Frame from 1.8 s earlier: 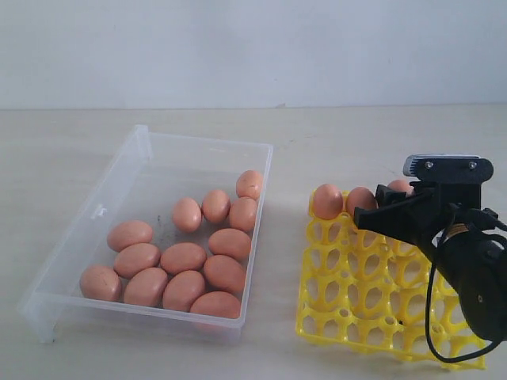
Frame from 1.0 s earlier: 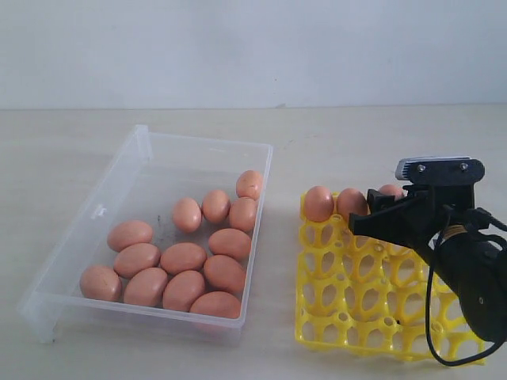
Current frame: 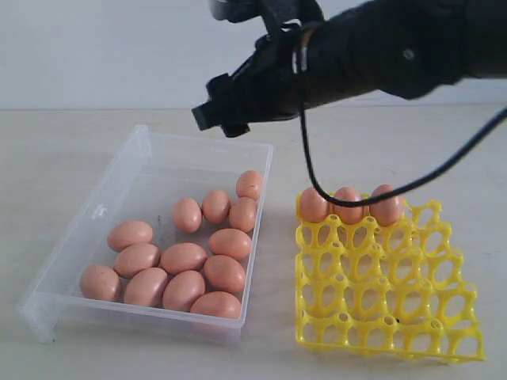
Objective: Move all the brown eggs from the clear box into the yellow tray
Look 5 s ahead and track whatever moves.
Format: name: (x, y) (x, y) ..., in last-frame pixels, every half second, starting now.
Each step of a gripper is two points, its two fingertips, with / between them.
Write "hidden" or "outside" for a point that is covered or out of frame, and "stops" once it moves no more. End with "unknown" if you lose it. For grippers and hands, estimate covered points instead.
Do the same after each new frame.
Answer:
brown egg: (186, 215) (185, 215) (185, 215) (183, 210) (204, 179) (252, 142) hidden (402, 143) (440, 158) (437, 188) (428, 189)
robot's right gripper: (210, 108)/(257, 87) (154, 182)/(197, 166) (151, 217)/(189, 198) (158, 227)/(181, 213) (157, 152)/(183, 139) (227, 126)/(254, 117) (300, 141)/(327, 131) (391, 138)/(425, 133) (440, 141)/(477, 142) (411, 174)/(445, 172) (405, 184)/(439, 182)

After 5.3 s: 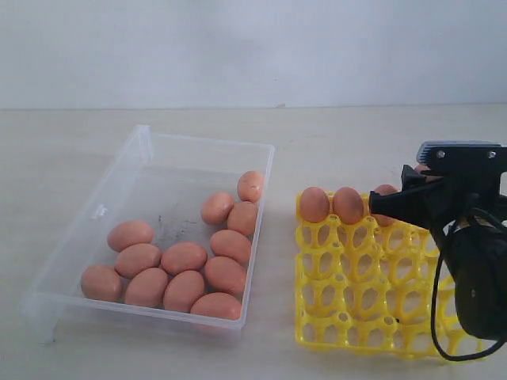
brown egg: (428, 180) (426, 201) (425, 205) (425, 205) (422, 208) stops
robot's right gripper: (405, 170)/(438, 170) (404, 187)/(436, 187) (403, 193)/(435, 193) (402, 193)/(436, 194) (406, 189)/(441, 189) (401, 140)/(437, 141) (254, 130)/(284, 119) (196, 132)/(196, 132) (177, 242)/(177, 241) (167, 266)/(169, 228) (170, 272)/(170, 243)

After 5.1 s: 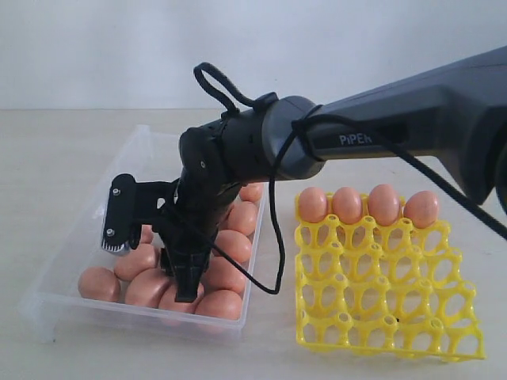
brown egg: hidden hidden (238, 128) (308, 155) (332, 172) (326, 184) (316, 196) (312, 204) (315, 207) (316, 209) (318, 212)
robot's right gripper: (167, 269)/(169, 240) (154, 206)/(169, 181) (197, 137)/(223, 119) (300, 155)/(331, 145) (309, 167)/(341, 160) (317, 193)/(347, 186) (291, 200)/(317, 191) (290, 204)/(316, 195) (296, 207)/(322, 198) (295, 208)/(321, 199) (297, 212)/(323, 203)

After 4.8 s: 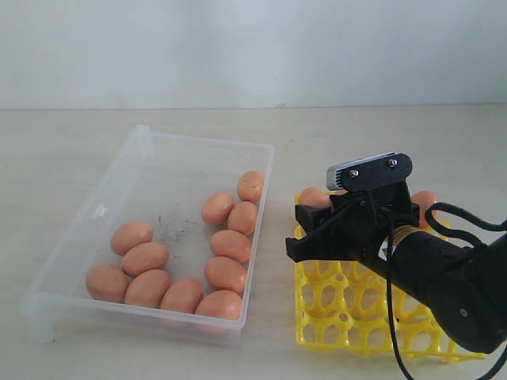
brown egg: (317, 209) (318, 216) (318, 216) (316, 216) (312, 223) (312, 228) stops
brown egg: (231, 245) (231, 245) (231, 245) (231, 245) (231, 245) (231, 245) (231, 245) (231, 245) (231, 244) (234, 242) (227, 226)
robot's right gripper: (297, 209)/(323, 200) (298, 215)/(324, 206) (298, 215)/(324, 206) (297, 215)/(323, 206) (290, 219)/(321, 207) (291, 201)/(330, 190) (218, 143)/(249, 127) (185, 141)/(185, 141) (198, 235)/(213, 207) (204, 257)/(219, 226) (210, 236)/(224, 213)

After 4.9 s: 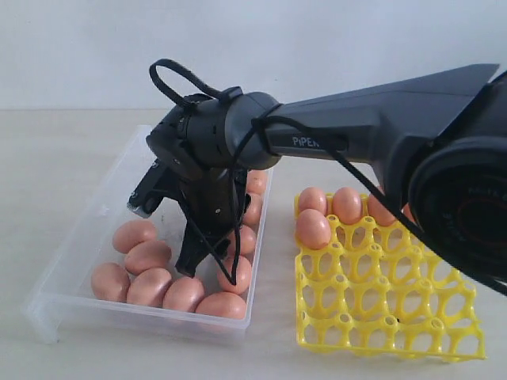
brown egg: (237, 240) (189, 173) (174, 162) hidden (333, 143) (366, 181) (362, 205) (358, 211) (354, 218) (353, 225) (353, 232)
brown egg: hidden (196, 197) (207, 202) (216, 208) stops
robot's right gripper: (215, 250)/(227, 226) (158, 172)/(179, 152) (133, 153)/(159, 133) (205, 126)/(234, 113) (315, 129)/(348, 122) (340, 167)/(372, 161) (334, 189)/(364, 187) (333, 200)/(362, 201) (330, 200)/(359, 201) (328, 198)/(360, 198) (224, 119)/(224, 119)

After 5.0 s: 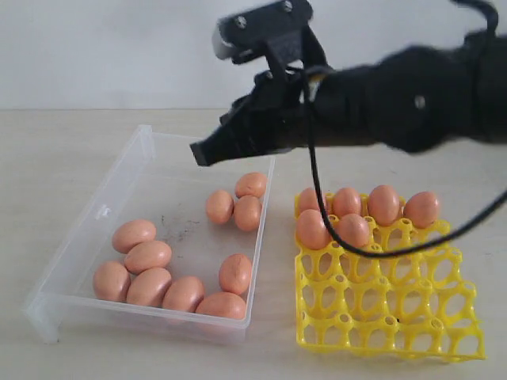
brown egg: (219, 207) (219, 207) (219, 207) (218, 210) (216, 209) (215, 208) (168, 171) (120, 135) hidden hidden hidden
robot's right gripper: (224, 119)/(224, 119) (204, 189)/(204, 189) (182, 197)/(211, 185) (195, 204)/(223, 192) (194, 212)/(224, 201) (197, 213)/(223, 203) (160, 173)/(185, 161) (82, 126)/(114, 114) (138, 97)/(173, 89) (341, 92)/(377, 67) (244, 133)/(274, 120)

